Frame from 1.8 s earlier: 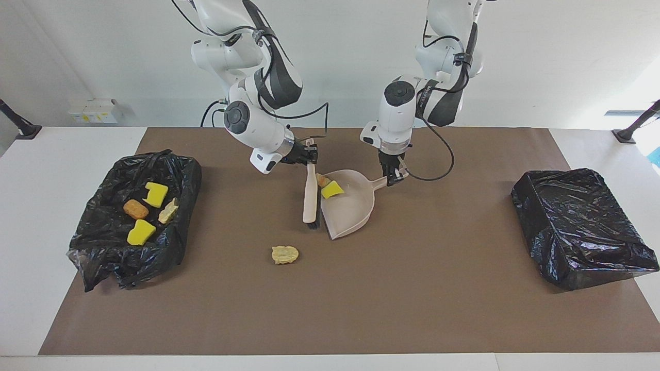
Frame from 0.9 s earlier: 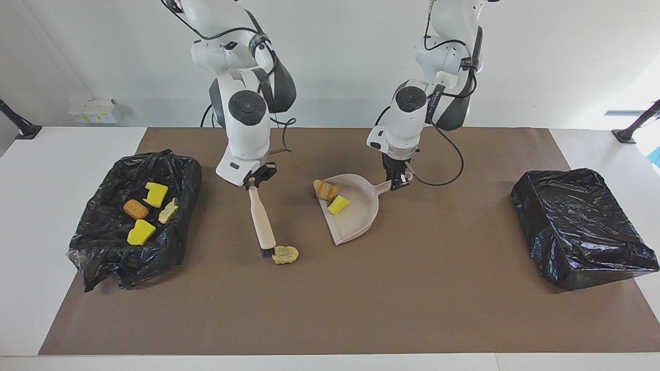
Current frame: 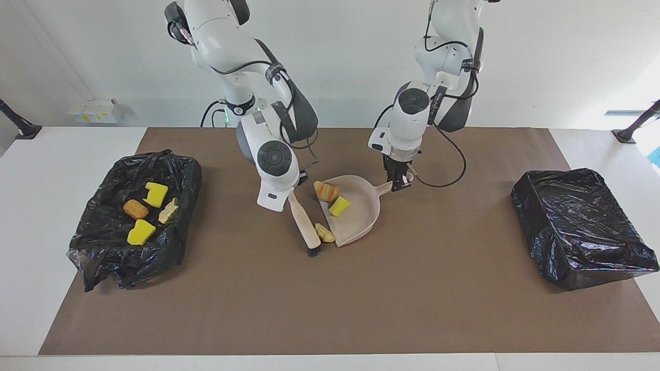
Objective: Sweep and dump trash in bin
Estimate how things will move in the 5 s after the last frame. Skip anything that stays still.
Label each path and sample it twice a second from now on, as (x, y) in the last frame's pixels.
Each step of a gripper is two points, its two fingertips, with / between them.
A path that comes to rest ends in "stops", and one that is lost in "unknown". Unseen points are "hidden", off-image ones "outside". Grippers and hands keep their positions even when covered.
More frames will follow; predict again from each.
beige hand brush: (303, 222) (319, 201) (301, 199) (317, 176) (333, 167) (339, 173) stops
beige dustpan: (352, 207) (353, 208) (356, 209) (389, 208) (435, 204) (490, 194) (546, 185) (587, 194) (616, 205) (636, 202) (637, 195)
yellow sponge piece: (339, 206) (345, 200) (349, 201) (381, 199) (426, 194) (482, 185) (538, 176) (576, 186) (601, 197) (608, 202) (598, 206)
croissant piece: (326, 192) (332, 190) (337, 192) (367, 188) (410, 183) (465, 174) (520, 166) (557, 176) (573, 195) (568, 214) (568, 218)
croissant piece: (324, 233) (358, 218) (362, 220) (394, 220) (439, 217) (494, 209) (550, 199) (590, 209) (608, 224) (596, 233) (593, 235)
robot's left gripper: (389, 184)/(393, 191) (389, 185)/(393, 192) (394, 188)/(398, 195) (428, 188)/(432, 196) (479, 184)/(484, 193) (535, 178)/(540, 186) (599, 167)/(605, 175) (644, 180)/(650, 188) outside outside outside
robot's right gripper: (285, 191)/(292, 188) (313, 173)/(320, 170) (294, 166)/(302, 165) (323, 136)/(330, 136) (329, 141)/(336, 141) (333, 148)/(340, 148) (337, 150)/(343, 150) (331, 152)/(349, 150) (328, 152)/(353, 149) (294, 136)/(323, 135) (257, 135)/(287, 134)

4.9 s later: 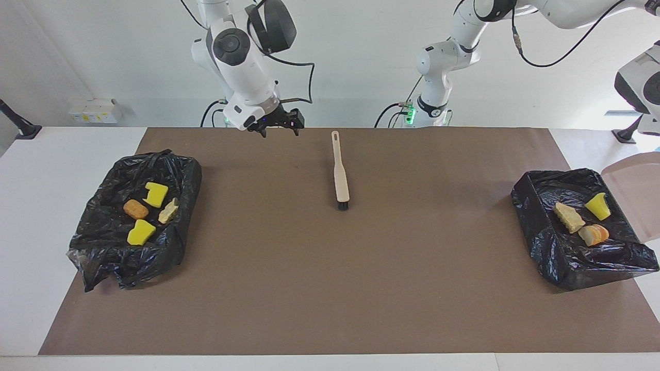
beige dustpan: (645, 195) (615, 197) (532, 219) (469, 247) (423, 272) (376, 267) (359, 265) stops
robot's left gripper: outside outside (581, 180)/(591, 188) (495, 198)/(506, 203) (415, 221)/(425, 222) (362, 218)/(371, 219) (345, 220)/(355, 220) (353, 216)/(382, 214) (412, 225)/(441, 219) (475, 208)/(506, 206) (506, 172)/(541, 174)
robot's right gripper: (266, 135)/(295, 134) (231, 137)/(263, 136) (170, 139)/(202, 141) (134, 132)/(171, 134) (136, 132)/(173, 135) (141, 132)/(177, 134) (141, 132)/(177, 133) (141, 132)/(177, 133) (141, 132)/(177, 133) (144, 132)/(180, 133) (151, 130)/(187, 132)

